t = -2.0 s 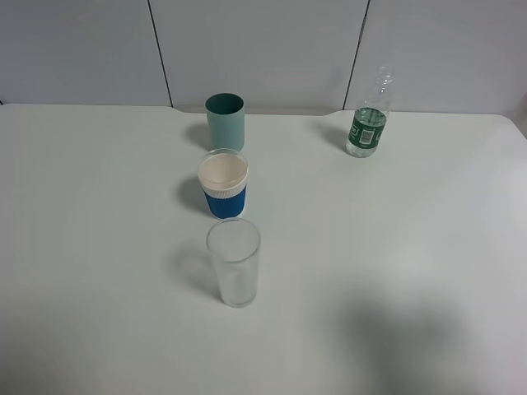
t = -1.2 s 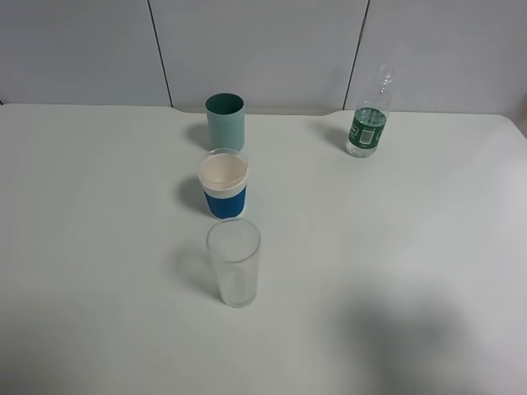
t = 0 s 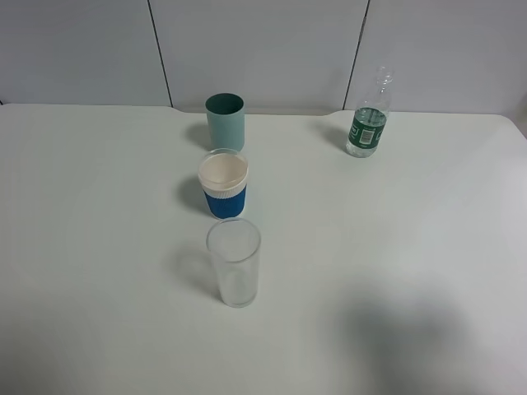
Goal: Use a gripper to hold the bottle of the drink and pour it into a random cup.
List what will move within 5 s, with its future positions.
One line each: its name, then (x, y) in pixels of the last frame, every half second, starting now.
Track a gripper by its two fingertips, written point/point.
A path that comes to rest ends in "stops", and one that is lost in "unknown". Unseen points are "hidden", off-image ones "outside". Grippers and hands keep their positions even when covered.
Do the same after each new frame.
black robot gripper: outside outside outside outside (481, 159)/(483, 153) (444, 166)/(447, 160) (407, 174)/(410, 167) (376, 166)/(380, 161) (372, 154)/(377, 149) (369, 142)/(379, 133) (360, 133)/(382, 122)

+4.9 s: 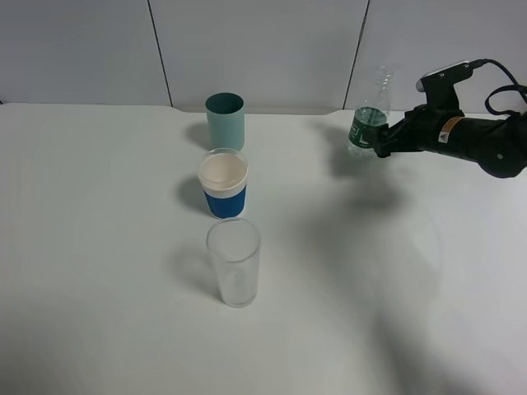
clear plastic bottle with green label: (371, 115) (371, 115) (371, 115) (373, 112) (377, 105) (381, 89) (384, 80) (381, 61) (354, 35) (316, 46) (290, 55)
black robot gripper: (363, 135)/(383, 124) (351, 126)/(378, 113) (349, 119)/(377, 107) (353, 113)/(379, 103) (357, 105)/(383, 96) (359, 89)/(387, 80) (361, 80)/(389, 71) (355, 61)/(385, 51) (327, 37)/(359, 23) (291, 56)/(320, 33) (268, 70)/(293, 41)

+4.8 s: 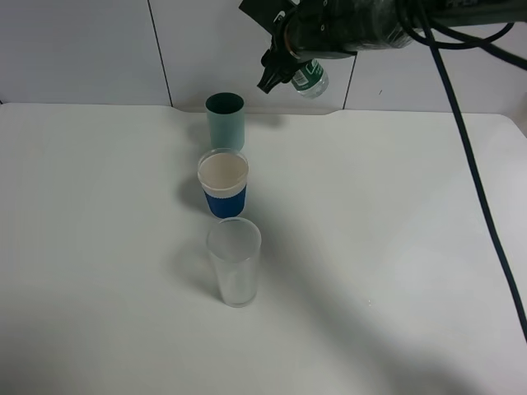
clear plastic bottle with green label: (293, 53) (285, 58) (276, 63) (276, 64) (276, 65) hidden hidden hidden hidden hidden hidden
black robot gripper: (270, 67)/(296, 39) (264, 74)/(289, 43) (258, 82)/(281, 47) (260, 84)/(278, 48) (263, 86)/(275, 48) (266, 87)/(274, 48) (268, 86)/(271, 47) (265, 85)/(265, 46) (265, 84)/(262, 45) (268, 83)/(261, 45) (270, 82)/(260, 44)

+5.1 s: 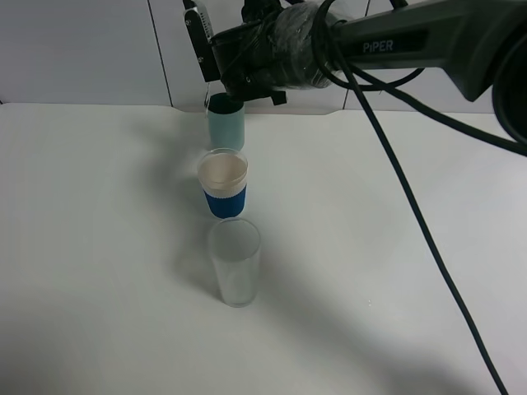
black robot gripper: (270, 81)/(260, 44) (275, 80)/(265, 43) (280, 79)/(269, 42) (282, 79)/(271, 42) (283, 79)/(270, 42) (283, 78)/(270, 42) (284, 77)/(269, 41) (285, 75)/(268, 41) (285, 74)/(267, 41) (286, 72)/(265, 40) (287, 69)/(263, 39)

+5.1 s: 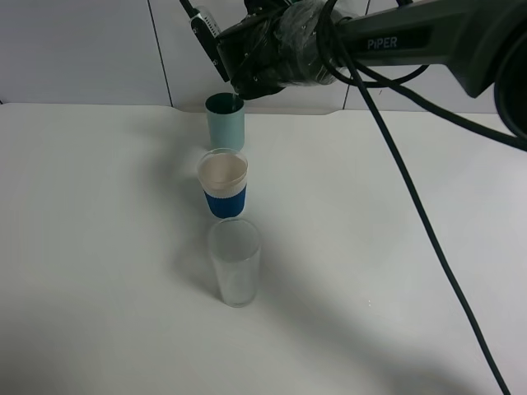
clear plastic bottle with green label: hidden hidden hidden hidden hidden hidden hidden (324, 14) (317, 57) (312, 97) (310, 134)
black robot gripper: (287, 68)/(263, 39) (287, 67)/(262, 39) (287, 66)/(261, 38) (287, 65)/(260, 38) (285, 66)/(262, 37) (281, 63)/(277, 30) (290, 36)/(306, 15) (299, 8)/(336, 1) (296, 56)/(328, 42) (291, 98)/(324, 86) (290, 138)/(323, 125)

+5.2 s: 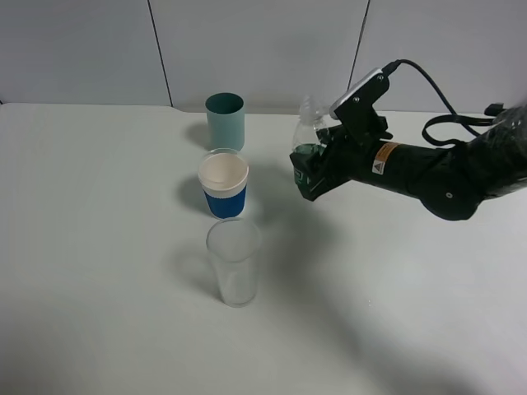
clear plastic bottle with green label: (310, 151) (314, 172) (313, 176) (317, 178) stops
black robot gripper: (291, 157)/(324, 142) (296, 180)/(330, 162) (291, 188)/(330, 166) (286, 188)/(335, 159) (317, 148)/(369, 121) (367, 87)/(419, 71) (425, 34)/(480, 21) outside outside outside outside

